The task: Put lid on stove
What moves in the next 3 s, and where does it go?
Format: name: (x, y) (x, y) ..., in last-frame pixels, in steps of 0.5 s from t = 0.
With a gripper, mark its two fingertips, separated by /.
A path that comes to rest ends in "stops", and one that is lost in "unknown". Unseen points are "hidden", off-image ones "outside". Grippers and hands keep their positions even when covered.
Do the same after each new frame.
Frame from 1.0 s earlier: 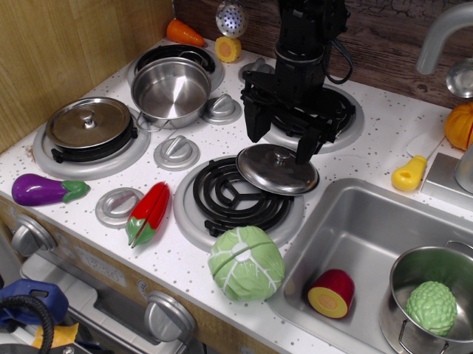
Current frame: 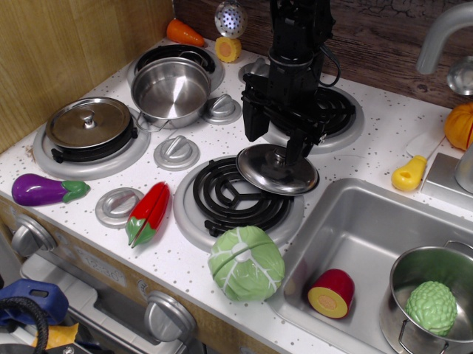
small silver lid: (277, 170) (277, 170) (277, 170) (273, 169) (268, 171) (264, 129) (285, 103)
black gripper: (252, 140)/(290, 164) (254, 140)/(292, 163) (258, 140)/(295, 163) (264, 148)/(286, 162) (265, 156)/(277, 164) (262, 115)/(276, 124) (281, 89)/(295, 97)

